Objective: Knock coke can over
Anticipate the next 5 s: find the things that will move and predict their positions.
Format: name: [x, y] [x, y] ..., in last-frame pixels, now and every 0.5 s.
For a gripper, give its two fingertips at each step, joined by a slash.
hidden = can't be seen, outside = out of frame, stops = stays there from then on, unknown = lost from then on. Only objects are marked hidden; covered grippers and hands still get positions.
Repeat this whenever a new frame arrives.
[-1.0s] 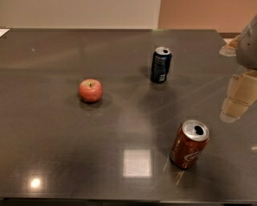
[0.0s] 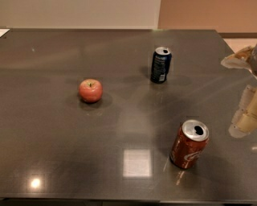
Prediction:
red Coca-Cola can: [189, 144] [189, 144] [189, 144] [189, 144] [189, 144] [188, 145] [188, 145] [188, 142] [192, 131] [193, 128] [191, 127]
robot gripper: [222, 63]/[234, 134] [216, 79]/[231, 155] [205, 92]/[218, 171] [199, 99]/[211, 178] [194, 106]/[204, 185] [189, 113]/[195, 174] [185, 120]/[187, 164] [183, 121]/[182, 153] [185, 112]/[186, 143] [184, 110]/[188, 141] [179, 112]/[187, 142]

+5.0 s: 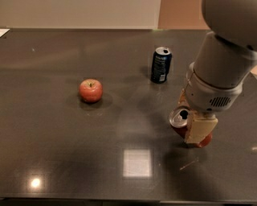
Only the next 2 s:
red Coca-Cola can: [191, 127] [186, 125] [183, 122] [177, 122] [164, 123]
robot gripper: [179, 112]/[187, 142] [174, 111]/[185, 140] [173, 109]/[182, 136] [172, 105]/[182, 140] [174, 96]/[187, 152]

